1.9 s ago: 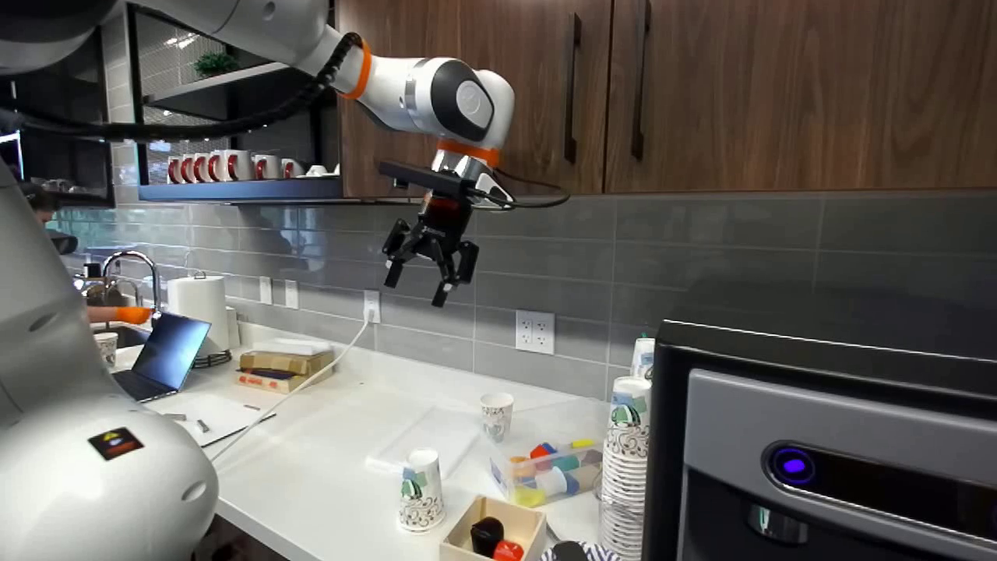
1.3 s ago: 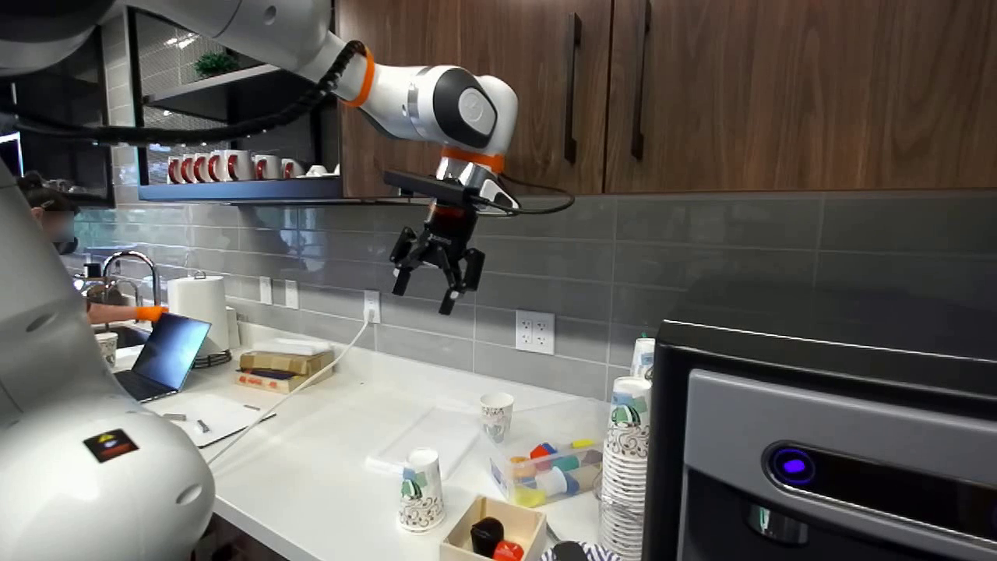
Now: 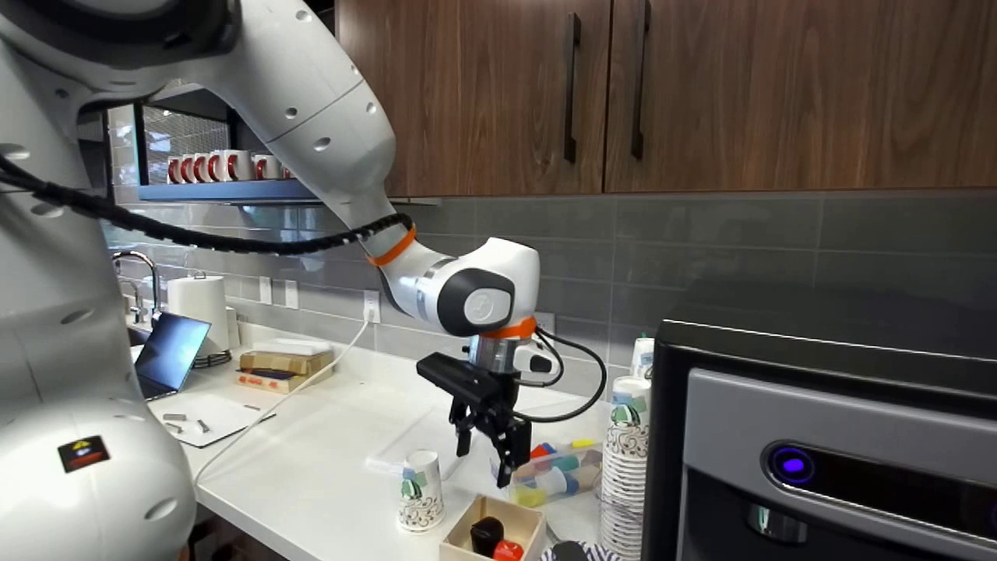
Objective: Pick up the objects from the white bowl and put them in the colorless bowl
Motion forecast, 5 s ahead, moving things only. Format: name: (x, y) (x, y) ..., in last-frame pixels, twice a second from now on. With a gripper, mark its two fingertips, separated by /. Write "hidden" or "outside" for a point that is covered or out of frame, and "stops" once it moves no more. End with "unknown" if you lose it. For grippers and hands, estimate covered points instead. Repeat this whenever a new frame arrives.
black toy object: (488, 536) (488, 536) (488, 536) (488, 536) (490, 537) (492, 537) (487, 522) (496, 463) (512, 423) (515, 419) (516, 436)
gripper: (502, 483)/(464, 456) (507, 532)/(467, 502) (512, 541)/(472, 514) (517, 538)/(478, 514) (506, 537)/(489, 526) (501, 533)/(495, 529) (496, 521)/(490, 517) (501, 459)/(495, 456) (519, 410)/(513, 409) (520, 417)/(514, 416) (519, 407)/(499, 404)

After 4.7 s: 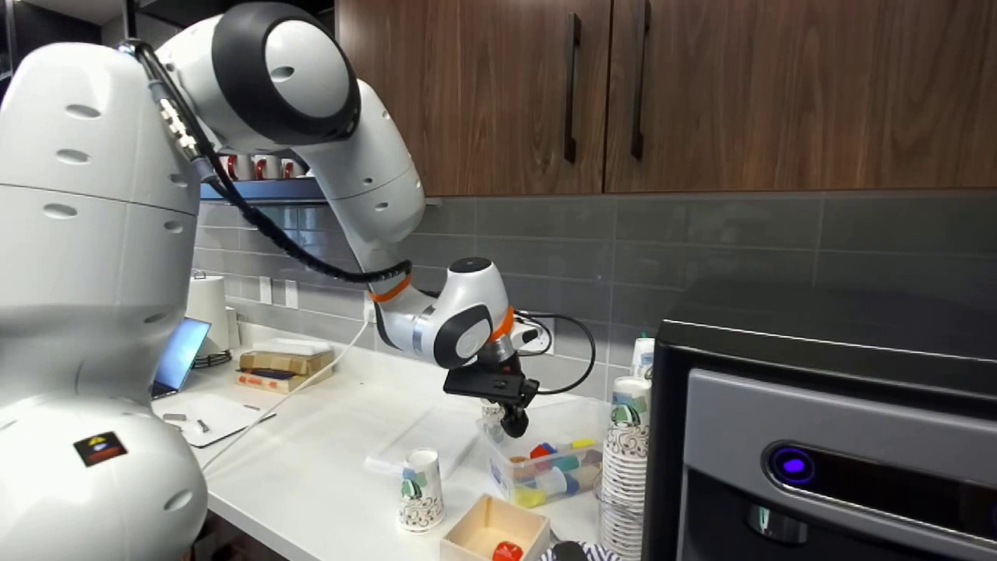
black toy object: (514, 421) (517, 443) (520, 466) (520, 469) (520, 469) (520, 469) hidden hidden (520, 469) stops
gripper: (518, 416)/(511, 415) (523, 403)/(495, 400) (537, 441)/(496, 429) (510, 453)/(470, 437) (507, 491)/(467, 472) (515, 532)/(475, 510) (521, 554)/(481, 530) (521, 555)/(481, 532) (514, 540)/(476, 522) (504, 545)/(468, 529) (506, 552)/(469, 537)

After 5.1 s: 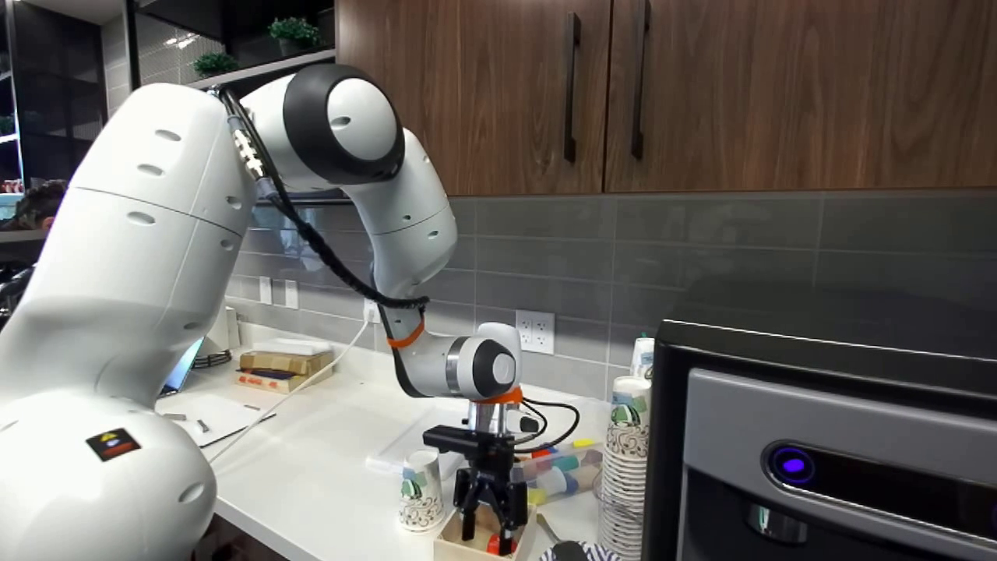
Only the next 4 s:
red toy fruit: (502, 547) (499, 548) (500, 542) (497, 503) (500, 441) (513, 411) (509, 434) (501, 448) (502, 450)
gripper: (505, 554)/(470, 539) outside/(479, 558) (491, 556)/(485, 554) (488, 510)/(482, 508) (494, 443)/(488, 441) (509, 418)/(502, 417) (515, 427)/(497, 423) (529, 420)/(491, 413) (546, 429)/(506, 422)

